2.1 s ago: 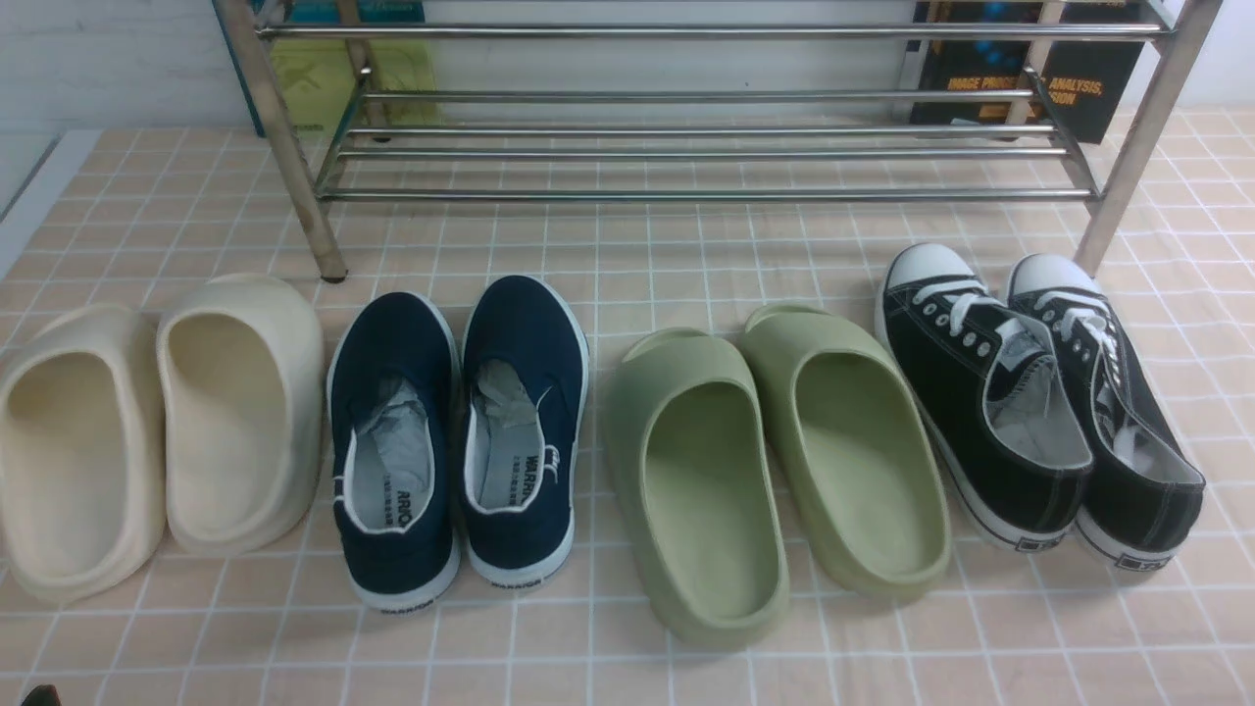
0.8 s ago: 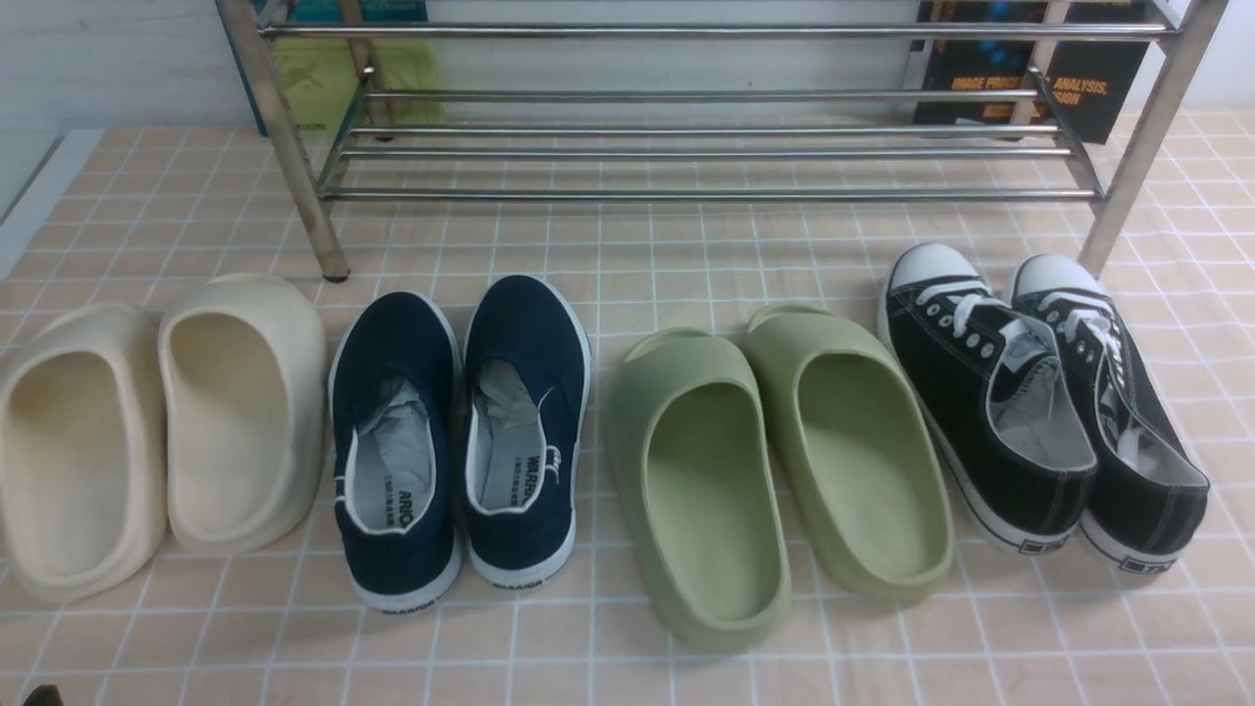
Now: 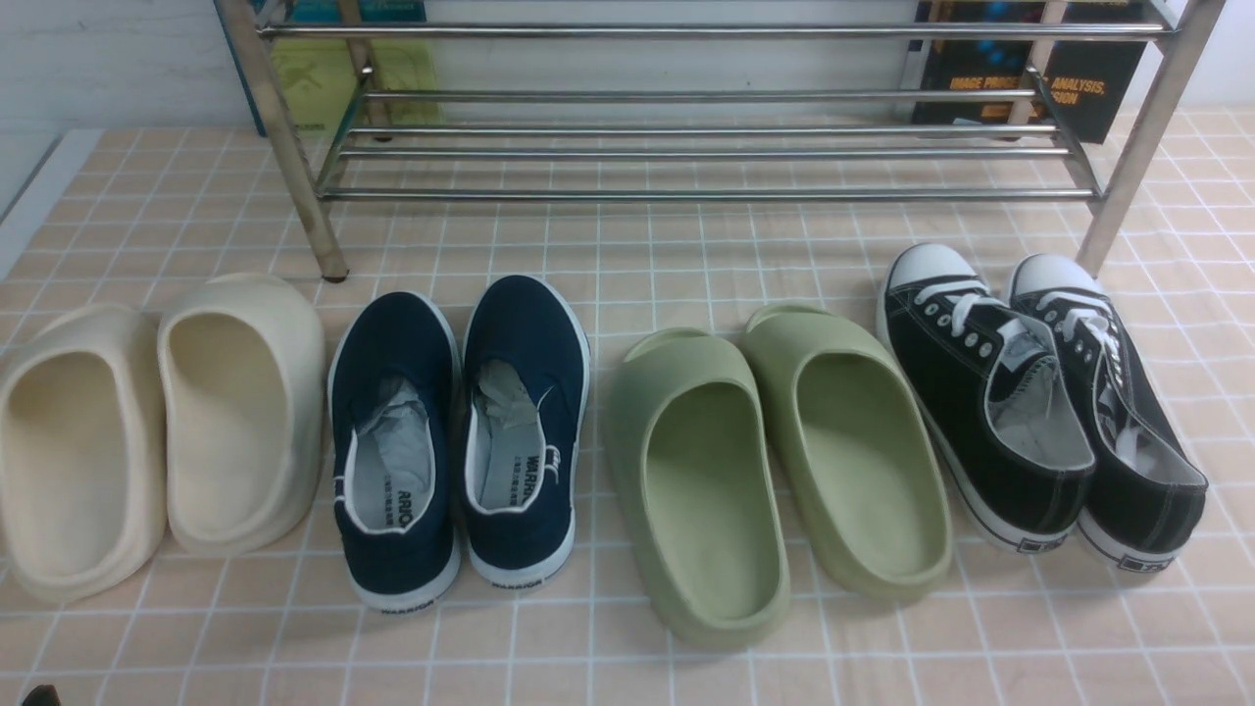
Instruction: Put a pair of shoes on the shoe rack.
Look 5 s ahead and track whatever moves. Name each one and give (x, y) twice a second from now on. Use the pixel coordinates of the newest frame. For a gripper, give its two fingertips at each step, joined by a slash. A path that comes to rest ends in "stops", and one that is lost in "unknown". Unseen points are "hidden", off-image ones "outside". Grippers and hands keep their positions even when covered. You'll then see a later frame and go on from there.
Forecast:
navy slip-on shoe: (396, 449) (396, 449) (396, 449) (396, 449) (396, 449) (396, 449) (397, 425) (418, 325) (468, 218) (464, 166) (464, 150)
robot's left gripper: outside (61, 704)/(81, 675) (48, 668)/(57, 635) outside (67, 482)/(76, 483) (308, 481)/(391, 478) (384, 513)/(394, 512) (378, 311)/(386, 310) (445, 222)/(451, 221) (458, 153)/(468, 151) (395, 116)/(451, 111)

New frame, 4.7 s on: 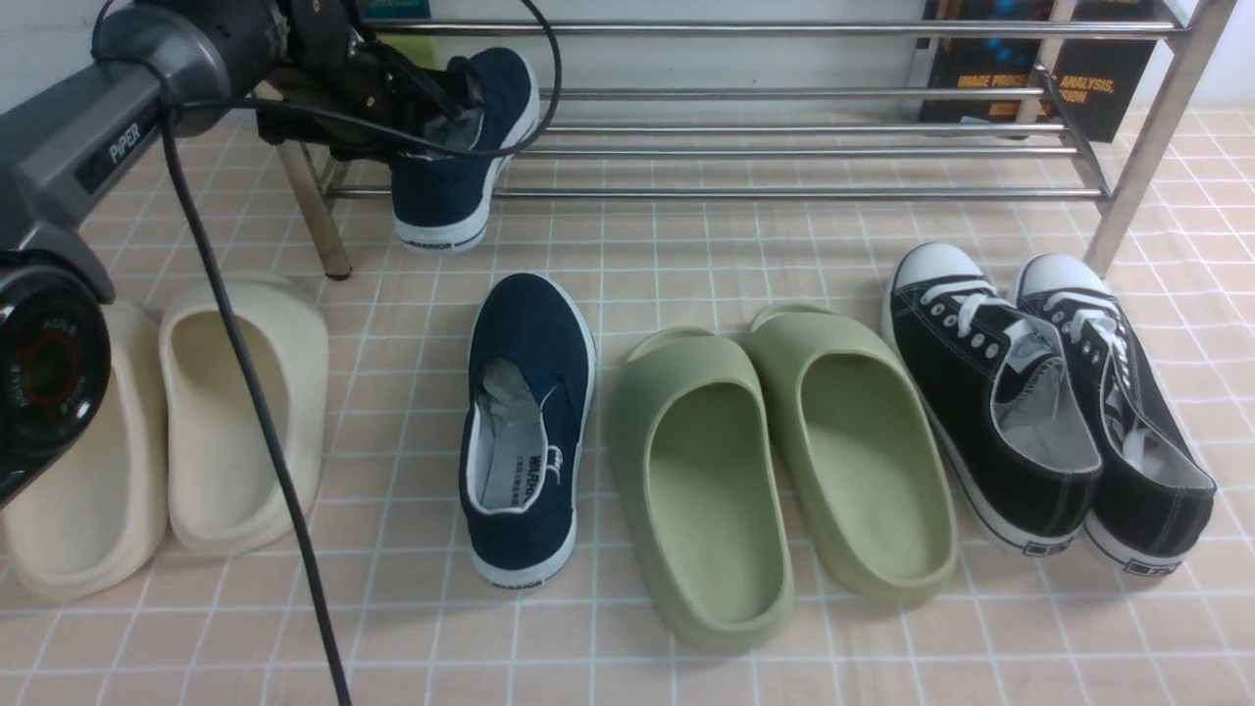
navy slip-on shoe: (463, 149) (464, 151) (472, 144) (481, 130) stops
navy slip-on shoe: (526, 429) (526, 429) (526, 429) (526, 429) (526, 429) (526, 429) (526, 429) (526, 429) (532, 362) (540, 279) (554, 196)
robot's left gripper: (455, 140)/(478, 135) (351, 107)/(411, 108) (445, 230)/(445, 230) (480, 176)/(480, 176) (403, 24)/(404, 24) (268, 273)/(269, 273) (312, 426)/(313, 426) (443, 459)/(459, 462) (493, 483)/(568, 489) (506, 384)/(510, 384) (541, 221)/(546, 221)

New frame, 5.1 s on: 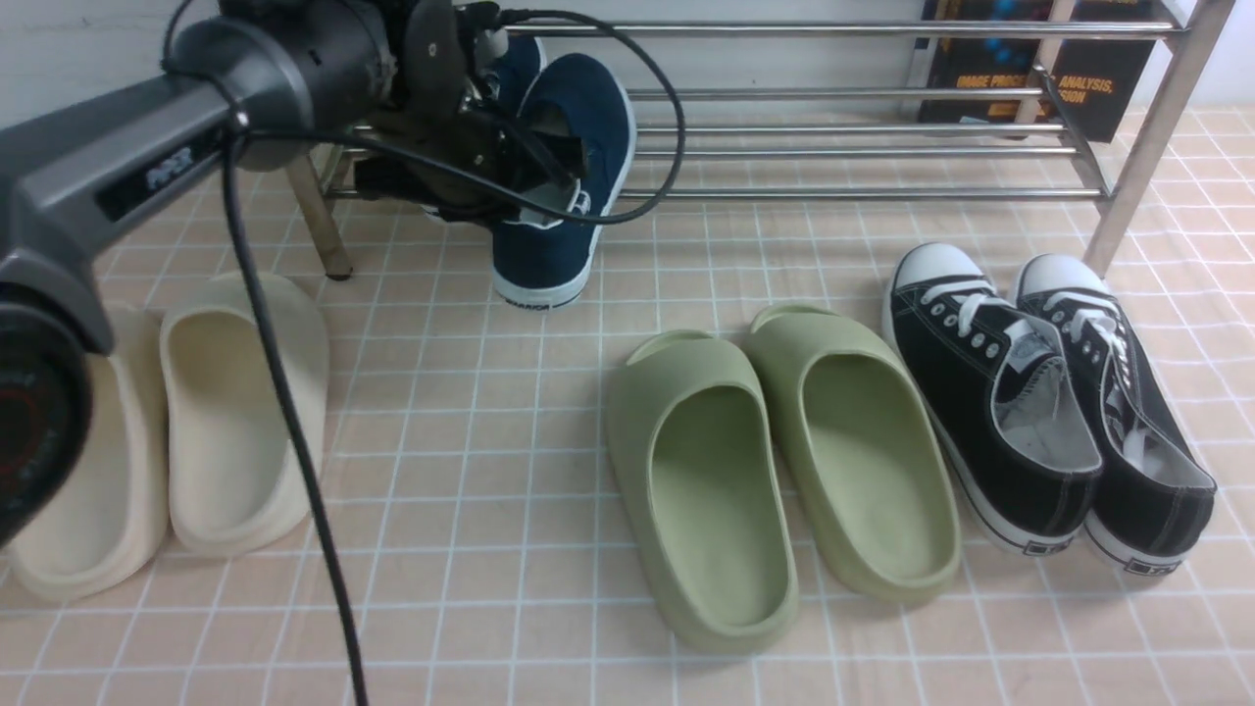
navy slip-on shoe: (561, 180) (566, 144) (569, 122) (569, 122) (587, 112) stops
robot's left gripper: (564, 207)/(568, 207) (584, 118)/(600, 114) (525, 60)/(584, 50) (562, 213)/(562, 213) (612, 189)/(612, 189) (592, 146)/(593, 146) (287, 17)/(290, 18) (29, 323)/(36, 324) outside outside outside

